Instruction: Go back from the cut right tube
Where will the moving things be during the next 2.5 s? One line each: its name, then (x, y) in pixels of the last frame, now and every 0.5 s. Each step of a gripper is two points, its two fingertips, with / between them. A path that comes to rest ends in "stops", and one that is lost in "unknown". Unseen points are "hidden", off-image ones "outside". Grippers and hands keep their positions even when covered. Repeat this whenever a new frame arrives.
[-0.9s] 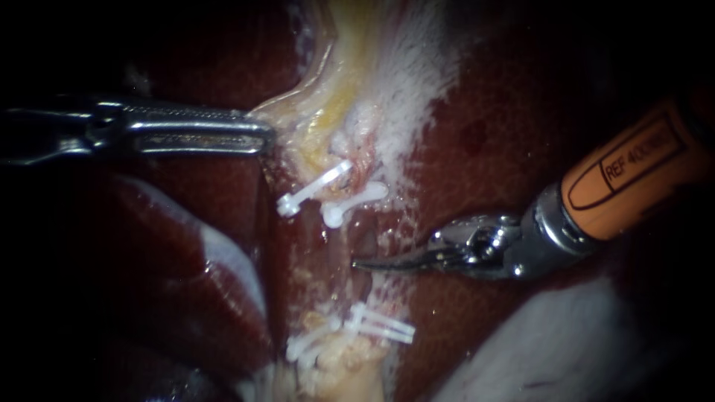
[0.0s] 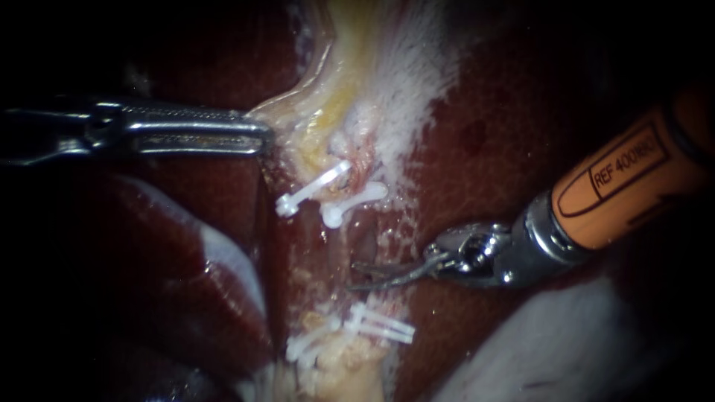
left gripper: (275, 131)/(273, 146) (271, 131)/(269, 147) (268, 130)/(266, 146) (274, 136)/(271, 151) (290, 152)/(288, 166) (307, 168)/(304, 182)
right gripper: (352, 266)/(347, 288) (371, 265)/(371, 297) (403, 242)/(417, 290) (426, 222)/(451, 281) (433, 216)/(458, 276) (441, 209)/(465, 271)

